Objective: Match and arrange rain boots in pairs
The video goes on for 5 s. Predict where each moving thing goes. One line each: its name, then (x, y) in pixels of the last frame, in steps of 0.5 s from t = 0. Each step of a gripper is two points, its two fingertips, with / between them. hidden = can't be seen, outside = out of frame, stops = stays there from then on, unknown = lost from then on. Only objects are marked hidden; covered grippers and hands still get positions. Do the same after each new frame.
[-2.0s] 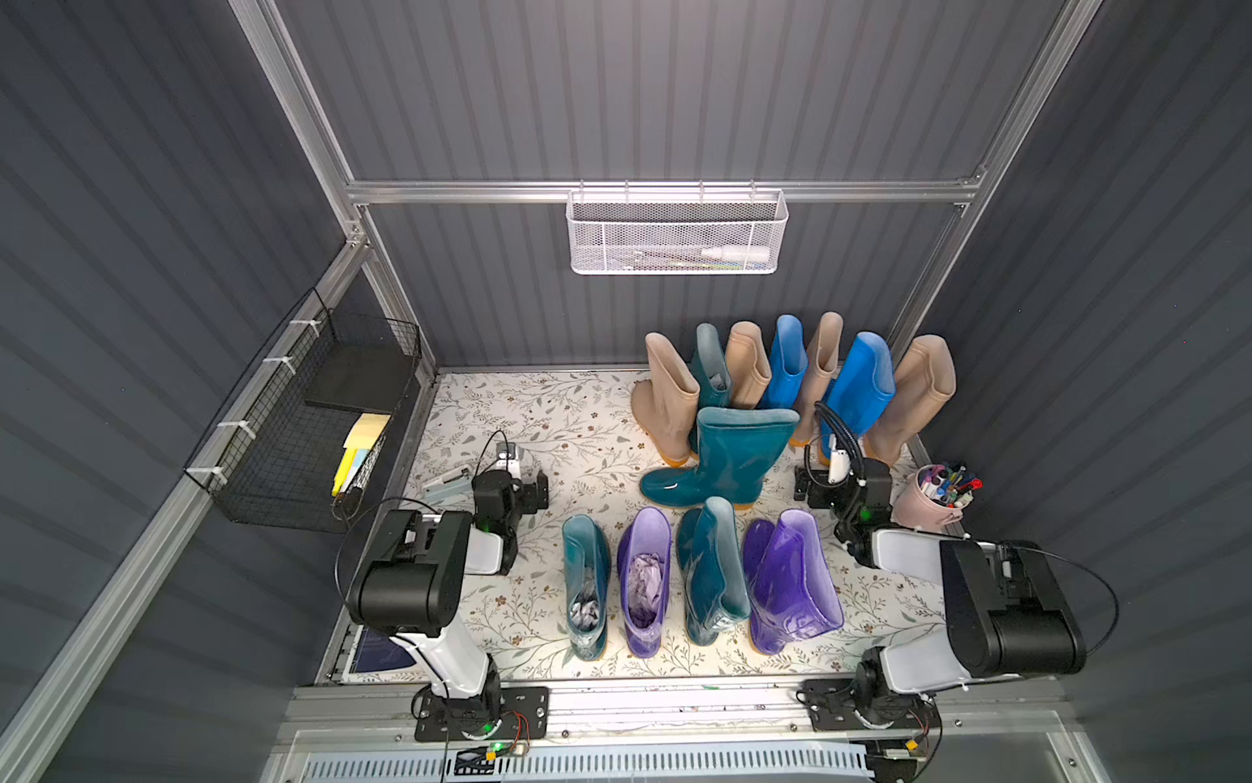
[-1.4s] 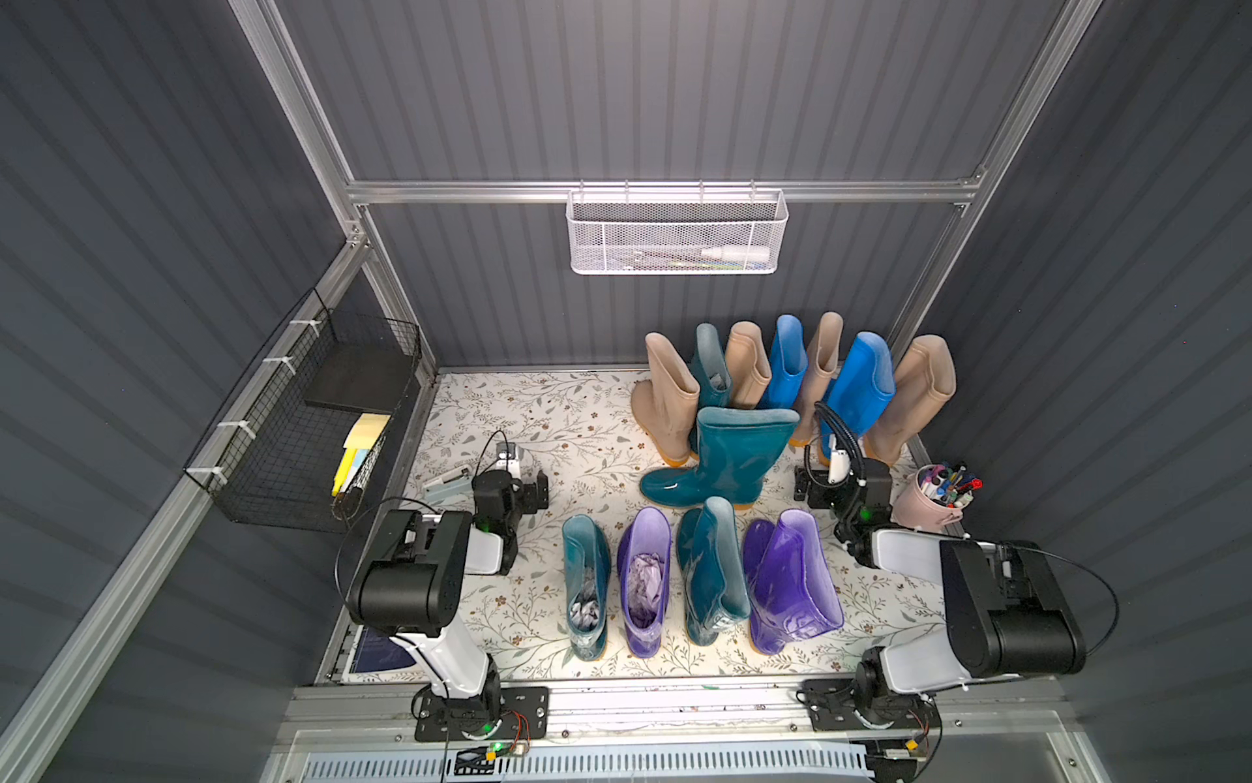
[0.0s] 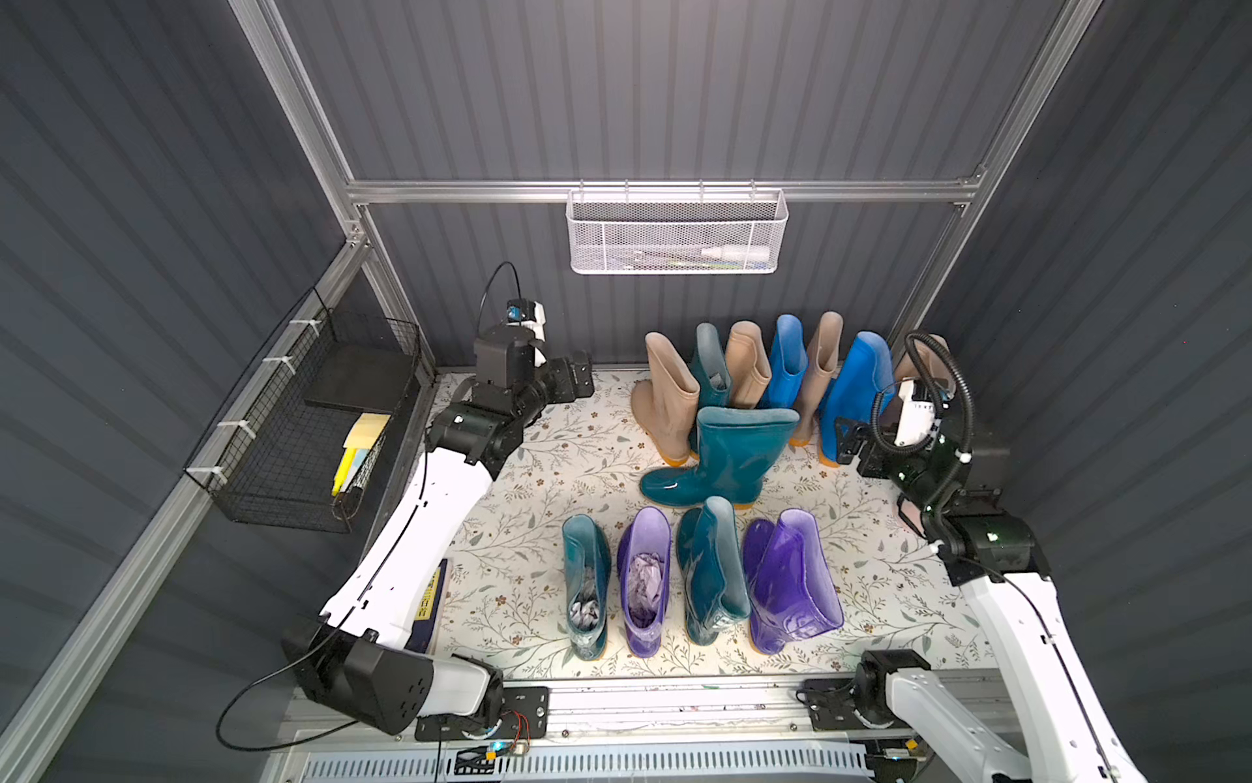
teal rain boot with orange sole: (728, 460) (728, 460) (728, 460) (728, 460) (728, 460) (698, 453) (649, 432) (609, 419) (595, 418) (587, 420) (583, 421)
robot's left gripper: (538, 362)/(591, 357) (675, 387)/(719, 389) (680, 410)/(714, 411) (692, 416)/(714, 418) (702, 416)/(703, 417) (681, 404)/(681, 405) (619, 378)/(620, 378) (584, 365)/(585, 365) (562, 369)/(563, 370) (556, 357)/(567, 365) (514, 322)/(559, 325)
robot's right gripper: (838, 420)/(891, 426) (830, 418)/(876, 427) (826, 428)/(871, 437) (824, 433)/(868, 442) (824, 434)/(870, 443) (826, 433)/(872, 443) (825, 434)/(872, 443) (823, 434)/(869, 443) (821, 434)/(866, 443) stops

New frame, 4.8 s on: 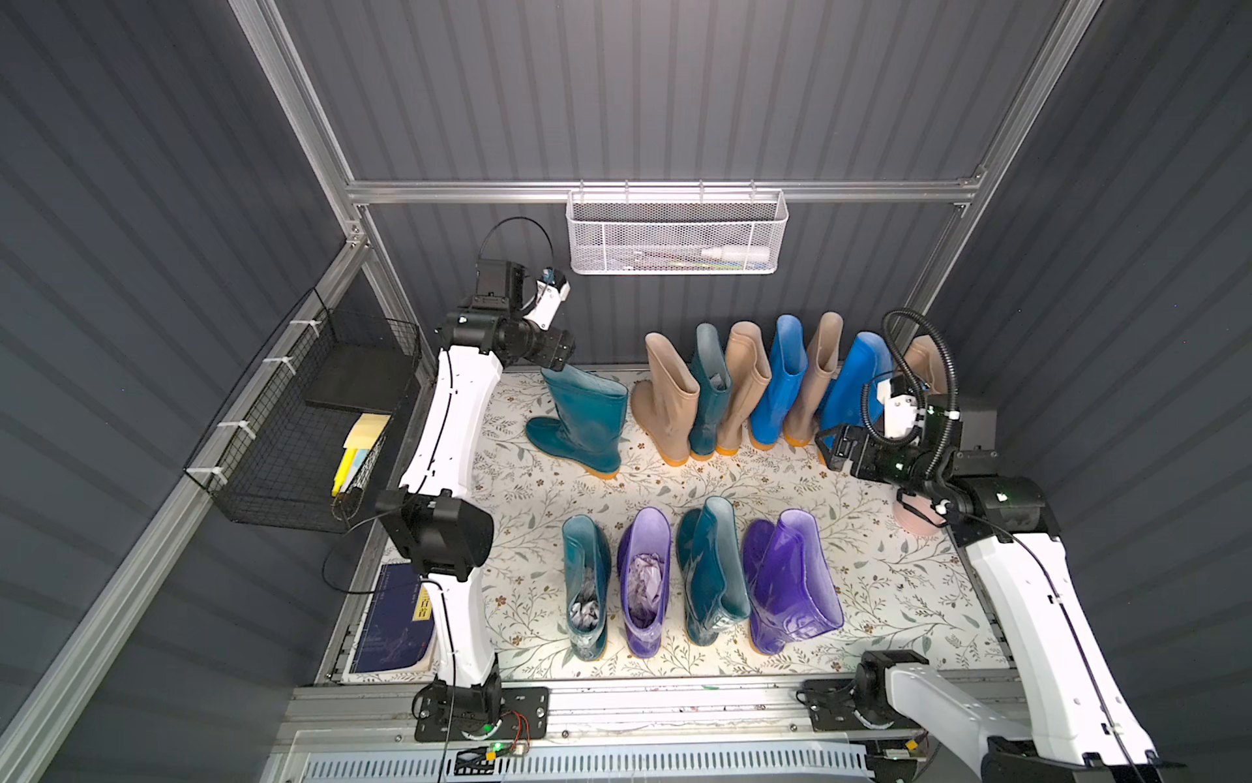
robot's left gripper: (537, 332)/(572, 348) (517, 368)/(567, 350) (549, 402)/(592, 371) (571, 410)/(611, 380) (578, 399)/(618, 369) (571, 394)/(610, 361) (592, 394)/(616, 377) (606, 364)/(608, 364) (559, 360)/(561, 360) (552, 361)/(554, 361) (550, 380)/(560, 380)
robot's right gripper: (818, 438)/(865, 447) (813, 447)/(858, 455) (809, 457)/(853, 463) stops

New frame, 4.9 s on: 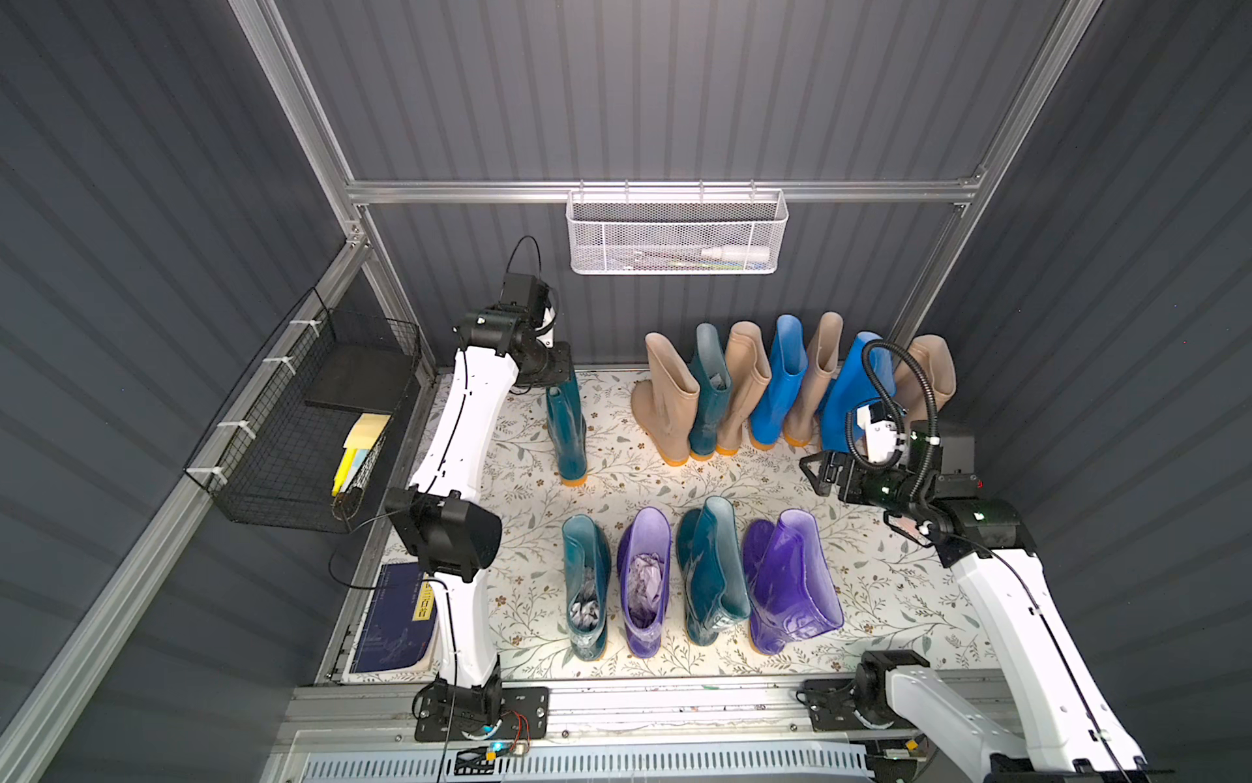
teal rain boot with orange sole: (565, 421) (565, 426) (560, 421) (552, 409) (507, 401) (493, 390) (484, 396) (476, 403) (467, 409) stops
robot's left gripper: (553, 377)/(558, 376) (541, 384)/(566, 383) (552, 381)/(554, 381) (528, 361)/(530, 361) (493, 351)/(494, 351) (466, 339)/(468, 339) (454, 346)/(456, 346) (448, 352)/(450, 352) (444, 361)/(446, 361) (437, 362)/(449, 362) (434, 355)/(460, 354)

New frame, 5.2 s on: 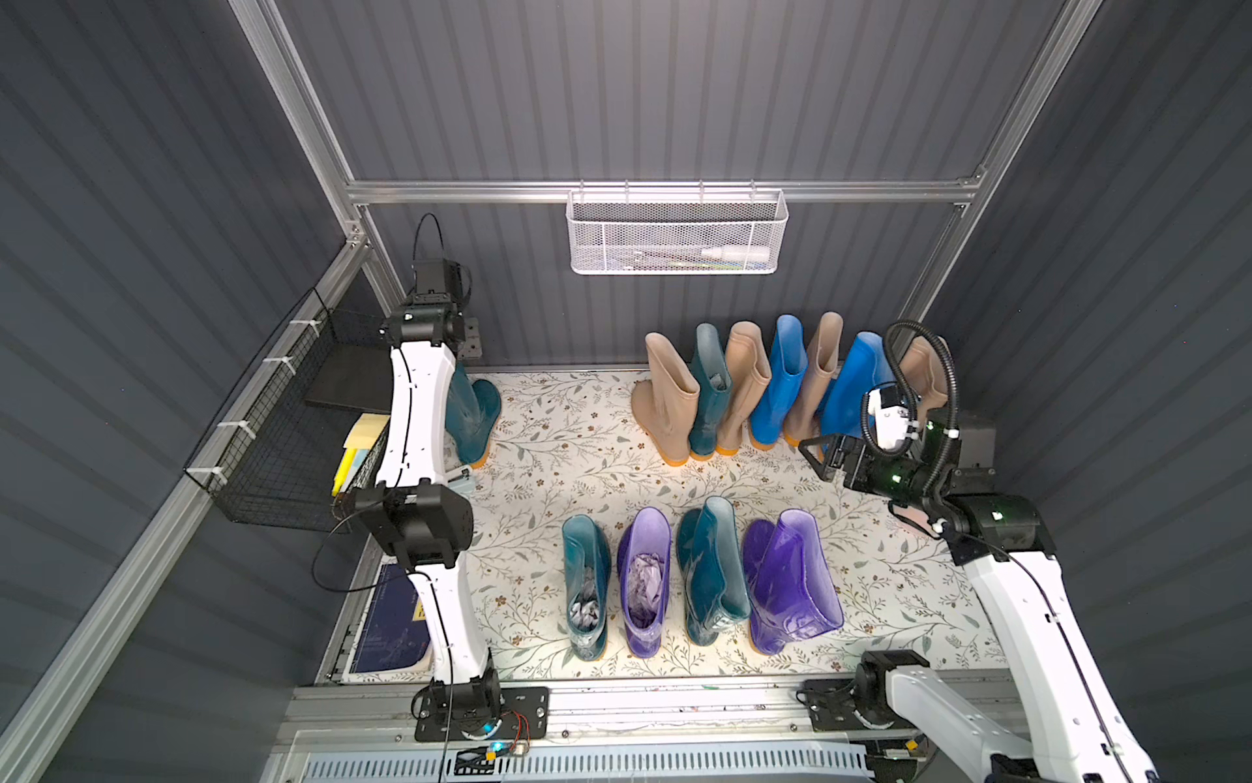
teal rain boot with orange sole: (708, 390) (708, 390) (708, 390) (708, 390) (708, 390) (708, 390) (714, 386) (718, 350) (689, 353) (652, 369) (616, 384)
robot's left gripper: (433, 344)/(462, 342) (480, 324)/(513, 325) (502, 381)/(534, 380) (507, 392)/(538, 391) (518, 392)/(550, 391) (520, 391)/(552, 389) (520, 391)/(552, 389) (523, 391)/(556, 389) (524, 389)/(557, 387) (518, 390)/(552, 387) (498, 397)/(535, 393)
robot's right gripper: (802, 444)/(840, 454) (775, 397)/(819, 399) (728, 363)/(772, 359) (699, 366)/(740, 358) (696, 371)/(725, 365) (707, 370)/(708, 370) (715, 360)/(716, 360) (732, 320)/(733, 320) (738, 303)/(740, 302) (696, 321)/(697, 320) (624, 356)/(625, 355)

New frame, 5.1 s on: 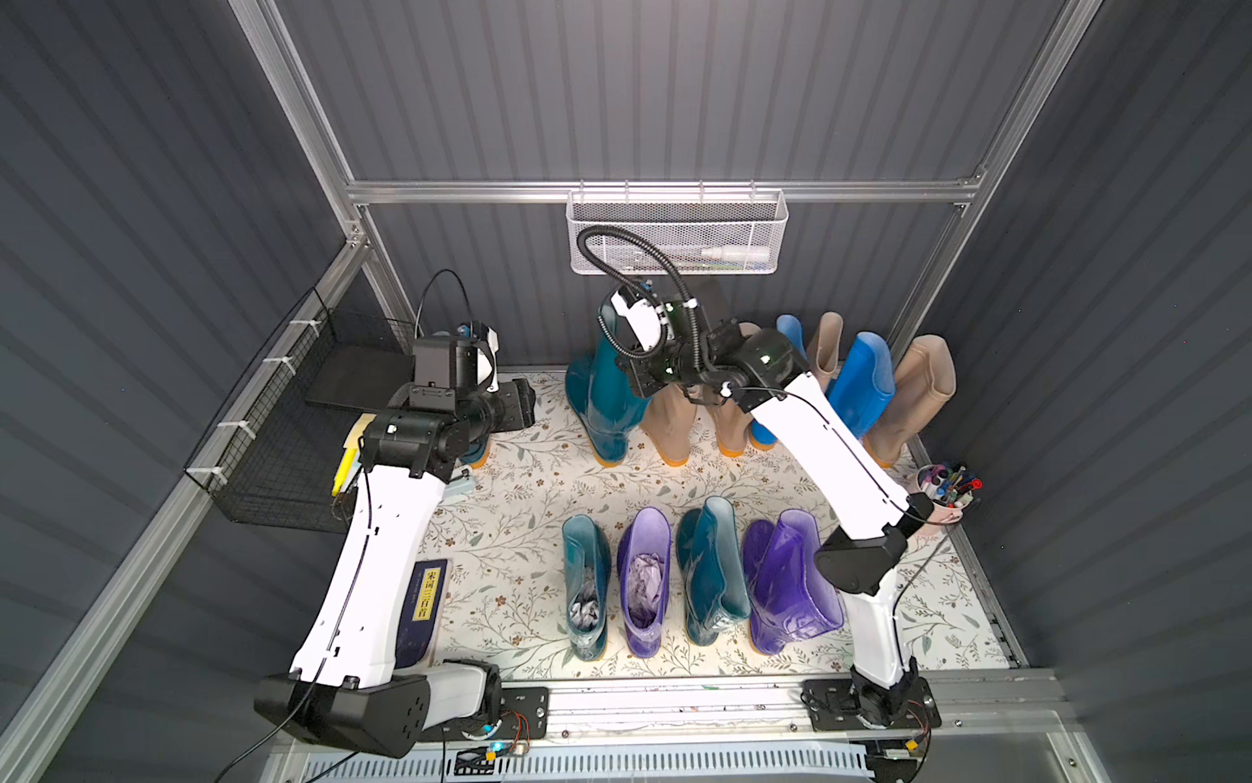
teal rain boot with orange sole: (608, 388) (603, 404) (598, 421) (597, 427) (597, 427) (597, 427) (593, 425) (555, 413) (537, 406) (519, 402) (513, 401)
robot's left gripper: (498, 400)/(534, 396) (501, 417)/(538, 413) (495, 419)/(545, 409) (534, 418)/(586, 410) (571, 406)/(623, 404) (594, 404)/(599, 404) (581, 392)/(583, 392) (544, 375)/(546, 375) (519, 366)/(521, 366) (503, 362)/(504, 362) (496, 362)/(498, 363)
robot's right gripper: (617, 363)/(618, 363) (603, 393)/(604, 392) (585, 387)/(599, 383) (620, 367)/(645, 360) (697, 378)/(727, 373) (720, 393)/(749, 391) (722, 393)/(750, 393) (723, 394)/(750, 394) (725, 400)/(753, 400) stops

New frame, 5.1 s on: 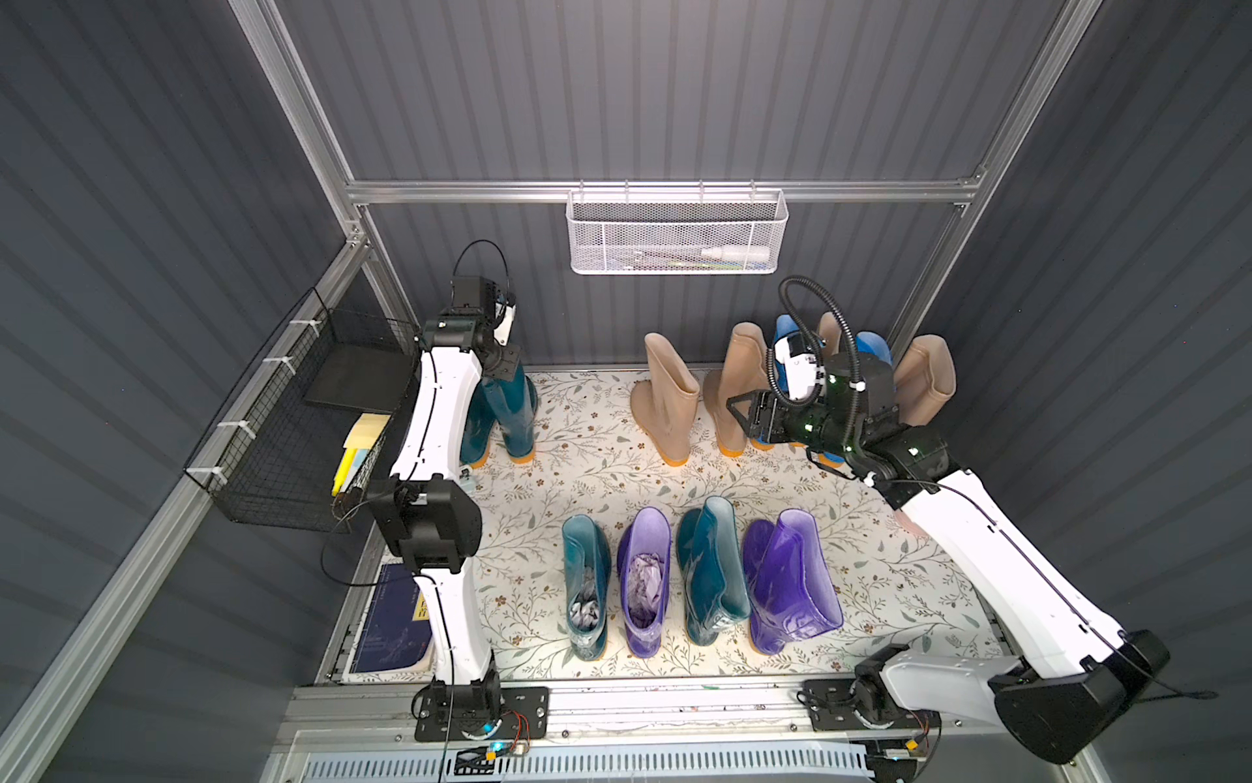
robot's left gripper: (495, 363)/(497, 363) (486, 355)/(502, 359) (472, 338)/(505, 345) (493, 336)/(533, 341) (560, 376)/(598, 377) (621, 393)/(658, 398) (631, 394)/(669, 399) (645, 373)/(689, 376) (650, 372)/(696, 372) (648, 367)/(697, 365) (651, 359)/(701, 356)
robot's right gripper: (729, 404)/(757, 403) (729, 403)/(757, 404) (729, 403)/(757, 404) (729, 405)/(757, 405) (724, 403)/(753, 402) (713, 391)/(743, 388) (698, 381)/(730, 375) (709, 376)/(742, 373) (749, 394)/(785, 394) stops

